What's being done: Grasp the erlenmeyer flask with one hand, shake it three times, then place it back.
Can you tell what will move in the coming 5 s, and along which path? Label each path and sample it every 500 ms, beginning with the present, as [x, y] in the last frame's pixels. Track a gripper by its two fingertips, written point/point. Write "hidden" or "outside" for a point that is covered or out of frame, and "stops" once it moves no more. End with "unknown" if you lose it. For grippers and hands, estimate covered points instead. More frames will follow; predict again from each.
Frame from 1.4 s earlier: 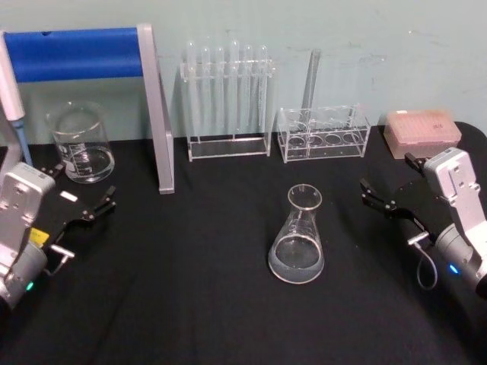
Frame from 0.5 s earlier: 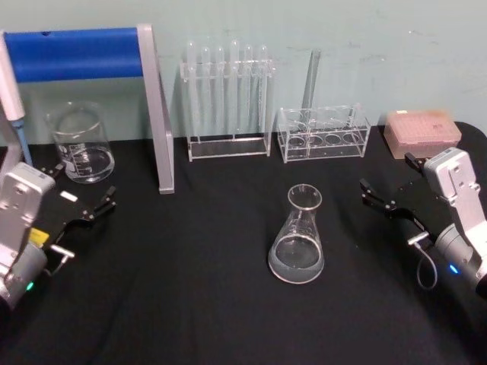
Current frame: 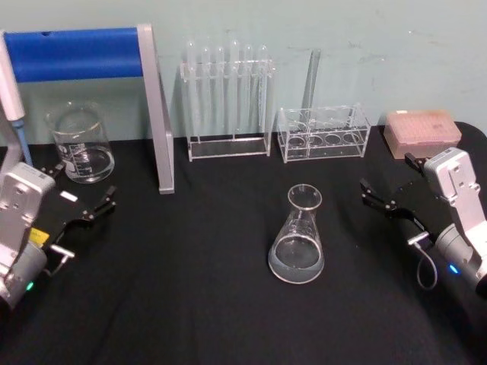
glass erlenmeyer flask: [298, 239] [298, 239] [298, 239] [298, 239] [298, 239] [298, 239] [298, 239] [298, 239] [298, 238] [300, 236] [302, 225]
robot's right gripper: [366, 182]/[408, 157] [366, 192]/[408, 167] [351, 223]/[389, 196] [317, 239]/[353, 208] [294, 230]/[330, 201] [282, 215]/[319, 189] [279, 211]/[316, 186] [277, 213]/[314, 187] [281, 209]/[310, 189] [287, 205]/[304, 193] [288, 195]/[305, 183]

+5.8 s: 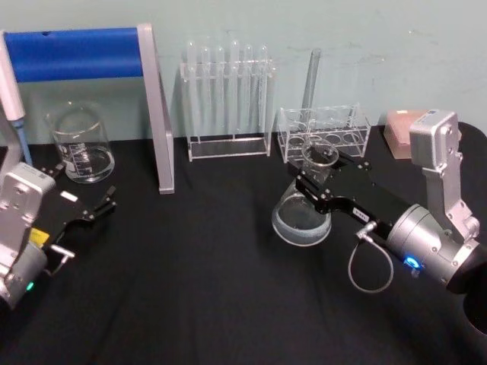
glass erlenmeyer flask: [306, 196] [304, 199] [303, 202] [279, 216] [251, 239] [261, 231] [304, 197] [323, 188] [299, 203] [275, 219] [272, 222]
robot's right gripper: [295, 163]/[313, 150] [293, 166]/[311, 154] [291, 169]/[309, 156] [263, 184]/[280, 170] [228, 213]/[245, 194] [242, 199]/[260, 182] [293, 160]/[311, 148] [331, 144]/[351, 134] [302, 160]/[320, 148] [259, 187]/[276, 172] [239, 207]/[256, 189]

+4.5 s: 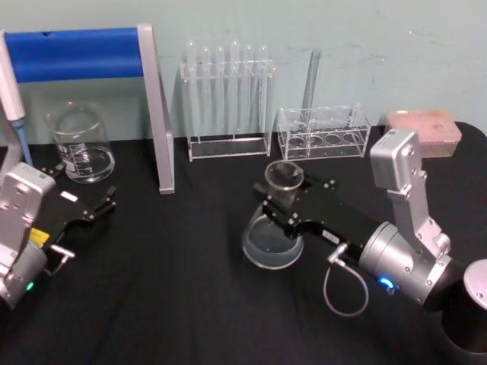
glass erlenmeyer flask: [275, 219] [272, 222] [271, 223] [305, 198] [336, 181] [336, 181] [305, 198] [272, 220] [266, 225] [294, 204] [322, 188]
robot's right gripper: [259, 187]/[276, 172] [239, 207]/[256, 189] [255, 190]/[273, 174] [295, 163]/[313, 151] [328, 146]/[347, 136] [331, 145]/[350, 135] [288, 166]/[307, 154] [257, 188]/[274, 173] [245, 198]/[262, 181] [279, 170]/[297, 157] [322, 146]/[342, 136]

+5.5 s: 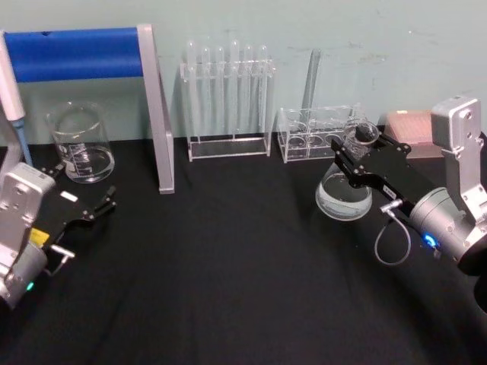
glass erlenmeyer flask: [348, 175] [321, 188] [304, 198] [296, 208] [290, 222] [284, 235] [283, 241] stops
robot's right gripper: [339, 140]/[358, 131] [313, 153]/[332, 142] [288, 167]/[306, 154] [283, 175]/[301, 163] [275, 191]/[293, 178] [269, 206]/[286, 192] [268, 211]/[285, 198] [268, 215]/[284, 201] [268, 215]/[284, 201] [260, 221]/[292, 195] [258, 224]/[295, 194]

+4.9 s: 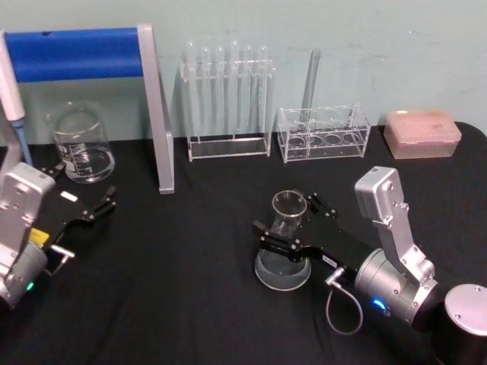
robot's right gripper: [258, 224]/[295, 194] [265, 230]/[301, 200] [292, 258]/[326, 224] [328, 243]/[365, 213] [345, 193]/[388, 172] [334, 184]/[377, 161] stops

